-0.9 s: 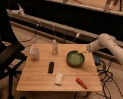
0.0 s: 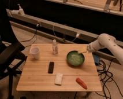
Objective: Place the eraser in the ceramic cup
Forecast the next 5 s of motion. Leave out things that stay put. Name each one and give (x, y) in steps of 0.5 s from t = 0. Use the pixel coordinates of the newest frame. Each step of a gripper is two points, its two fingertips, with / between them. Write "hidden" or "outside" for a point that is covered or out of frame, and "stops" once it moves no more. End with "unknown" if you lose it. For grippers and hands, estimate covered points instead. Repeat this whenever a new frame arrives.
robot gripper: (78, 53)/(78, 52) (78, 53)/(78, 52) (79, 53)/(79, 52) (79, 54)/(79, 52) (80, 54)/(79, 52) (80, 54)/(80, 52) (81, 54)/(80, 52) (80, 54)/(80, 52) (77, 55)/(77, 54) (75, 56)/(74, 54) (72, 57)/(72, 55)

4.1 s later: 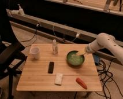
robot gripper: (77, 55)/(76, 54) (74, 56)/(74, 54) (72, 57)/(71, 55) (69, 58)/(69, 56) (67, 58)/(66, 57) (64, 59)/(63, 57) (62, 60)/(61, 58) (60, 61)/(58, 59) (57, 61)/(56, 59) (55, 62)/(53, 60) (52, 63)/(51, 61)

